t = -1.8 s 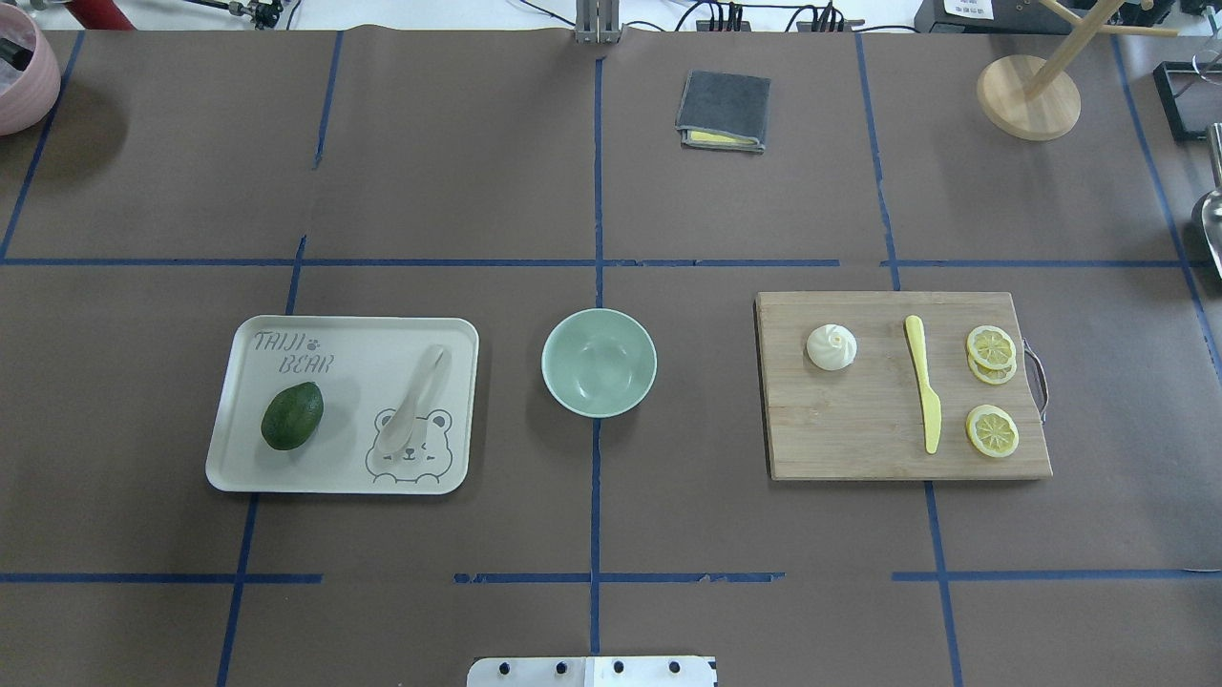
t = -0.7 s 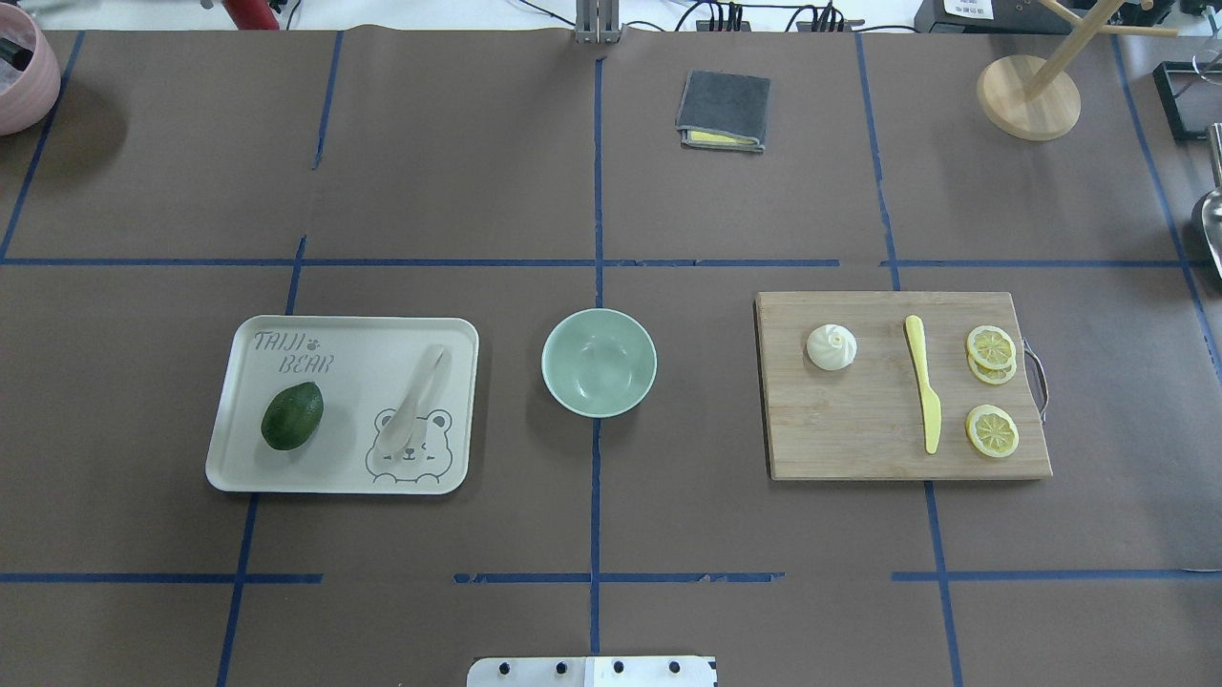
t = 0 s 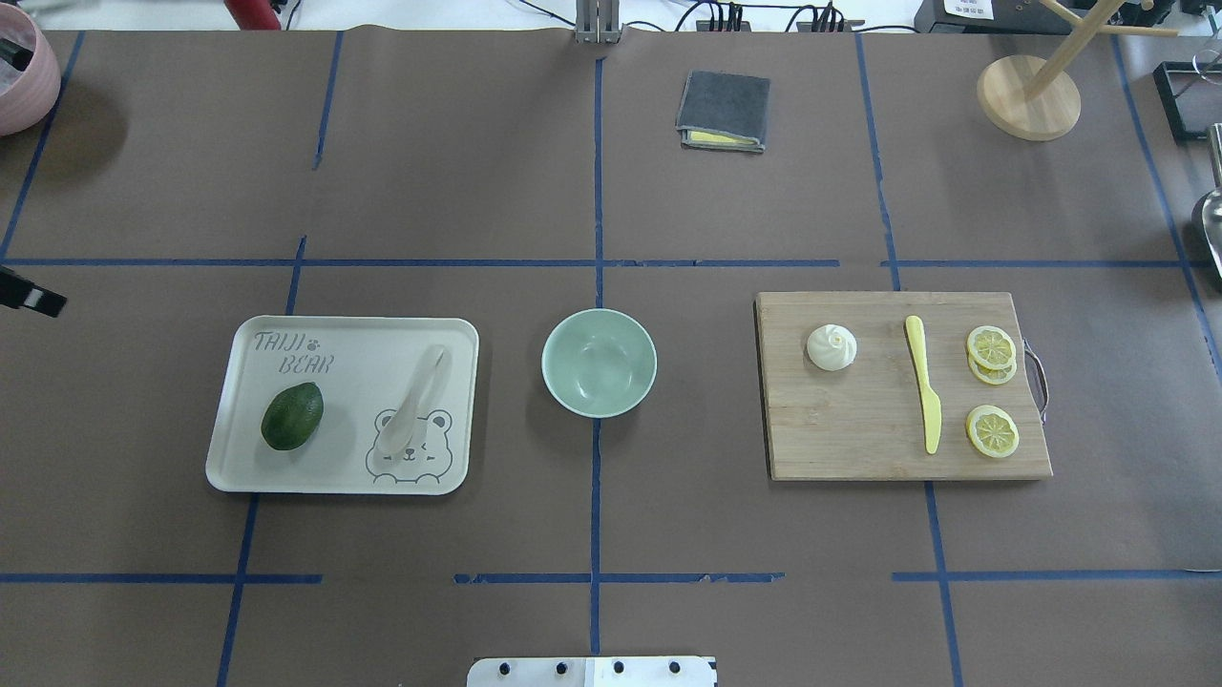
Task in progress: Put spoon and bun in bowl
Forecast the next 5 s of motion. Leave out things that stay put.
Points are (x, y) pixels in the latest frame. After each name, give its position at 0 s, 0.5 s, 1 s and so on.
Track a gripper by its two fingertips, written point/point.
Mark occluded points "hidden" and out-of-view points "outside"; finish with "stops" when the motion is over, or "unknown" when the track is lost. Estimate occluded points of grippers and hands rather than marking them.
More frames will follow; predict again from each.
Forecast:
white soup spoon: (409, 405) (409, 405) (409, 405) (409, 405) (409, 405) (409, 405) (409, 405) (435, 386) (508, 354) (578, 346) (589, 346)
robot's left gripper: (5, 283)/(53, 308) (223, 311)/(278, 330) (361, 356)/(419, 378) (386, 376)/(438, 400) (393, 379)/(439, 401) (403, 382)/(436, 398) (414, 386)/(431, 395) (430, 377)/(441, 382) (509, 336)/(522, 339) (576, 325)/(589, 322) (581, 332)/(594, 329)

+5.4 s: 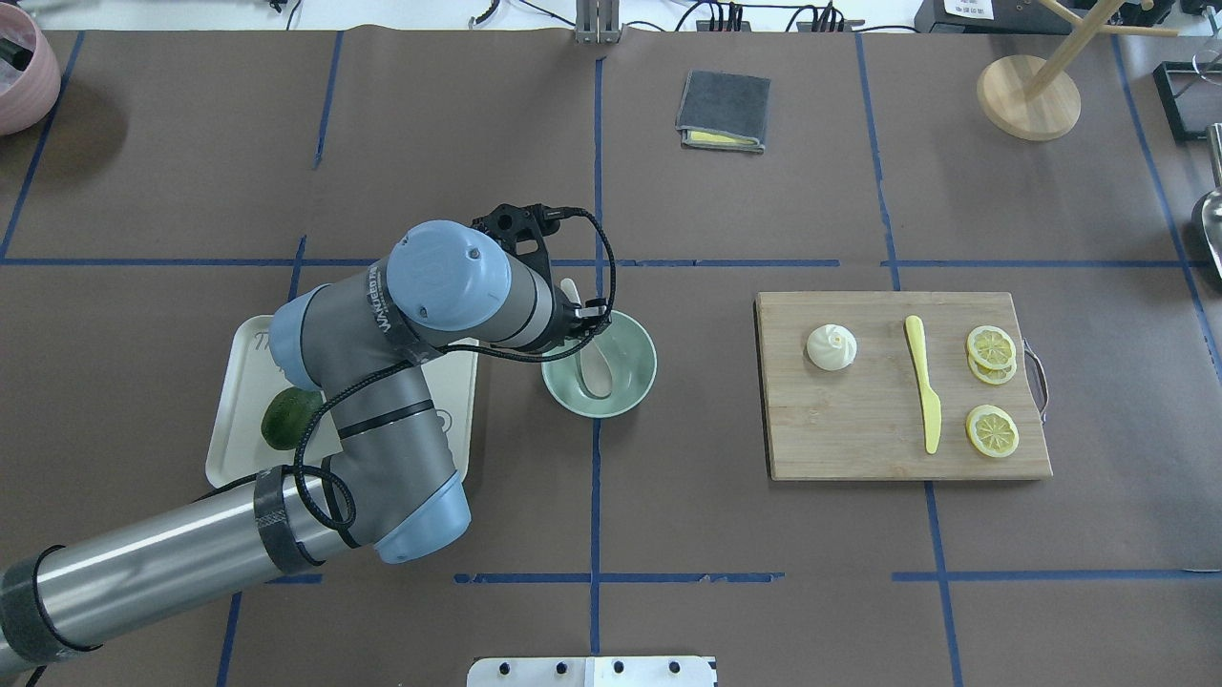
white steamed bun: (831, 345) (831, 345) (831, 345) (831, 345) (831, 345) (831, 345) (831, 346) (818, 344) (748, 340) (645, 346) (608, 372)
robot's left gripper: (567, 336)/(585, 332) (527, 336)/(567, 331) (421, 325)/(461, 326) (344, 307)/(389, 310) (338, 309)/(386, 312) (339, 312)/(388, 316) (339, 313)/(388, 317) (338, 314)/(387, 317) (332, 315)/(383, 318) (319, 321)/(369, 324) (318, 323)/(368, 327)
robot's right gripper: outside (1202, 353)/outside (1025, 329)/(1090, 331) (866, 333)/(934, 334) (816, 348)/(884, 349) (800, 349)/(865, 349) (802, 350)/(856, 349) (810, 348)/(836, 348) (740, 336)/(767, 340) (630, 340)/(659, 349) (580, 351)/(623, 366)

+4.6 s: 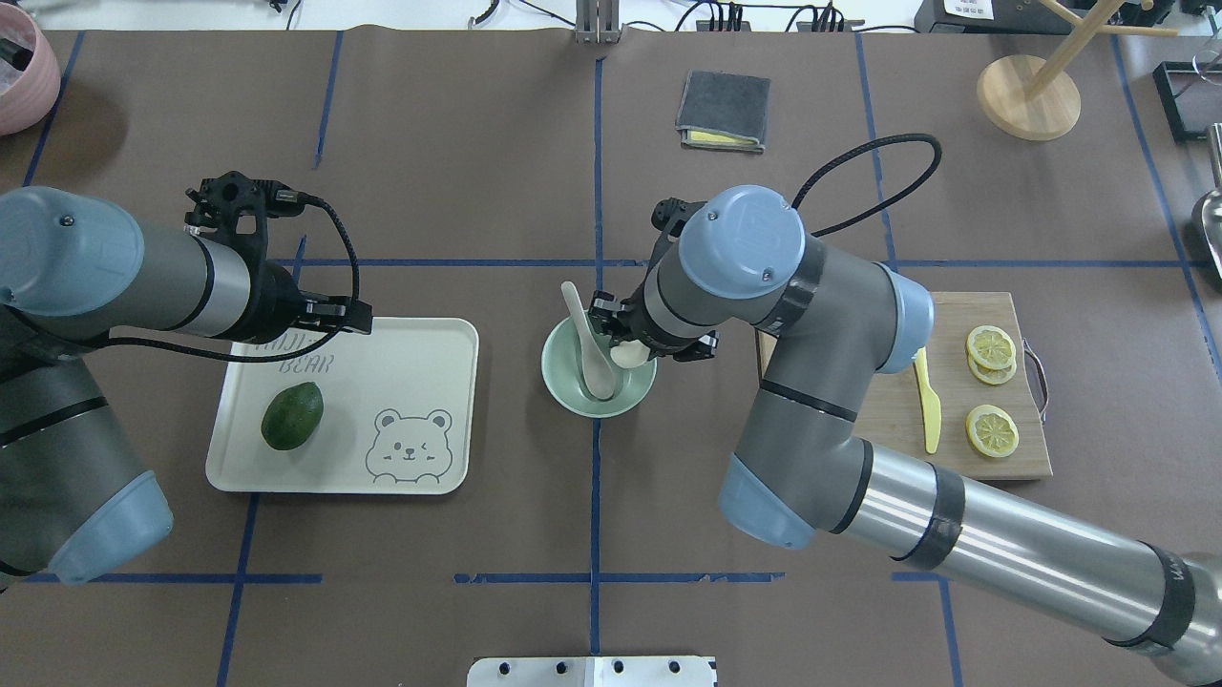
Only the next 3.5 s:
white steamed bun: (630, 347) (604, 377) stops
robot's left gripper: (319, 321)/(369, 325) (318, 323)/(368, 327) (301, 326)/(351, 333) (221, 311)/(269, 329) (11, 270)/(58, 302) outside outside outside
robot's right gripper: (617, 341)/(648, 351) (575, 351)/(625, 369) (584, 346)/(653, 371) (758, 324)/(829, 343) (1015, 299)/(1086, 300) outside outside outside

